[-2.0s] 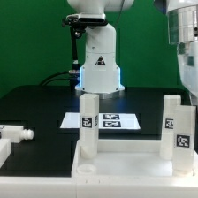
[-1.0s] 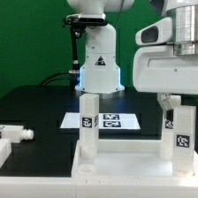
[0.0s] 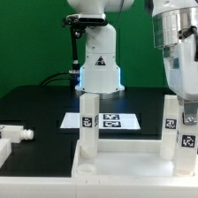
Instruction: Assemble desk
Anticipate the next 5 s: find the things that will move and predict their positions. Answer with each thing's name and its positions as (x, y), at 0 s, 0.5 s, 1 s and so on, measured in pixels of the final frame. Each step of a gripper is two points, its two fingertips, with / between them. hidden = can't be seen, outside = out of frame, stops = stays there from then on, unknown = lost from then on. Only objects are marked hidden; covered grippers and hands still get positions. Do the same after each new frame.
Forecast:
gripper: (187, 120)/(190, 123) (179, 121)/outside (167, 121)/outside (170, 120)/(196, 121) (174, 119)/(188, 122) (179, 119)/(182, 123) (171, 117)/outside (166, 118)/outside (170, 119)/outside (178, 118)/(191, 122) (186, 118)/(189, 122)

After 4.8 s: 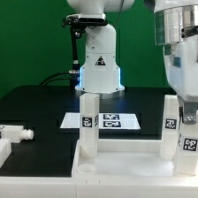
white desk leg: (188, 143) (187, 143) (186, 143) (185, 143) (186, 143) (187, 143) (187, 143) (186, 144) (185, 143) (185, 143) (183, 143)
white desk leg: (89, 126) (89, 126) (89, 126) (89, 126) (89, 126) (89, 126) (89, 126) (89, 126) (89, 126) (89, 126) (91, 120)
white desk top: (136, 164) (136, 164) (136, 164) (136, 164) (136, 164) (136, 164) (136, 164) (136, 164) (136, 164) (136, 164) (132, 161)
gripper: (186, 118)/(190, 122) (179, 116)/outside (169, 120)/outside (175, 121)/outside (183, 120)/(196, 124) (189, 120)/(192, 125) (176, 120)/outside (172, 122)/outside (183, 123)/outside (183, 121)/(193, 126) (190, 121)/(192, 126)

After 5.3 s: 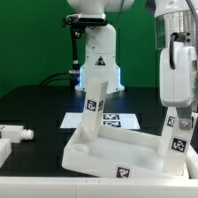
white desk leg: (179, 143) (174, 142) stops
white desk leg: (171, 126) (166, 126) stops
white desk leg: (94, 110) (87, 122) stops
white desk top: (125, 155) (126, 161) stops
gripper: (190, 123)/(188, 127) (195, 111)/(193, 118) (189, 102)/(190, 109) (155, 90)/(164, 92) (152, 90)/(164, 92) (95, 74)/(102, 71) (95, 77)/(102, 74) (49, 89)/(51, 89) (44, 92)/(46, 92) (27, 103)/(25, 105) (21, 110)/(17, 115)

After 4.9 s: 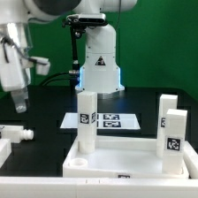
white desk leg: (7, 134) (7, 134) (8, 134) (9, 133) (20, 127) (29, 124) (34, 123) (40, 131) (41, 133) stops
gripper: (24, 107)/(22, 111) (9, 118)/(3, 124) (7, 126)/(3, 134) (11, 128)/(8, 135) (26, 123)/(28, 127) (31, 122)/(38, 125) (36, 117)/(46, 120) (29, 116)/(53, 122) (27, 115)/(52, 116) (23, 115)/(48, 116) (17, 116)/(41, 119)

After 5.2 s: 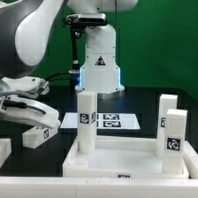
white desk leg: (41, 133) (41, 133) (41, 133) (41, 132) (34, 121) (33, 114) (47, 104) (64, 100) (72, 107) (78, 124) (79, 134)
gripper: (20, 119)/(44, 124) (22, 124)/(44, 131) (21, 127)/(41, 137) (23, 129)/(40, 138) (24, 122)/(33, 126) (19, 114)/(30, 118) (24, 85)/(37, 86) (47, 78)/(64, 79) (65, 86)/(82, 86) (71, 103)/(88, 104) (73, 114)/(89, 116)

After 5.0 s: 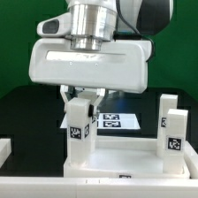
white desk leg: (175, 142) (174, 140) (174, 139) (174, 139) (173, 140) (174, 137) (175, 133) (175, 132) (175, 132) (175, 131) (174, 136)
white desk leg: (167, 126) (163, 125) (161, 124) (161, 124) (161, 124) (158, 123) (152, 120) (151, 120) (149, 119) (148, 119) (155, 122)
white desk leg: (88, 122) (84, 123) (82, 123) (82, 123) (82, 123) (80, 124) (77, 125) (77, 126) (76, 126) (76, 126) (78, 124)
white desk leg: (79, 134) (78, 135) (78, 136) (78, 136) (79, 136) (82, 136) (86, 138) (86, 138) (87, 138) (87, 139) (80, 137)
white desk top: (127, 161) (125, 160) (124, 160) (124, 160) (123, 160) (124, 160) (124, 158) (123, 158) (123, 158) (123, 158) (123, 159)
gripper: (73, 114)/(89, 116) (74, 118)/(90, 120) (59, 113)/(94, 118) (60, 112)/(95, 118) (71, 114)/(85, 117) (77, 115)/(83, 119) (83, 117)/(80, 121) (89, 116)/(110, 121) (75, 118)/(111, 119) (85, 119)/(99, 120) (89, 119)/(88, 123)

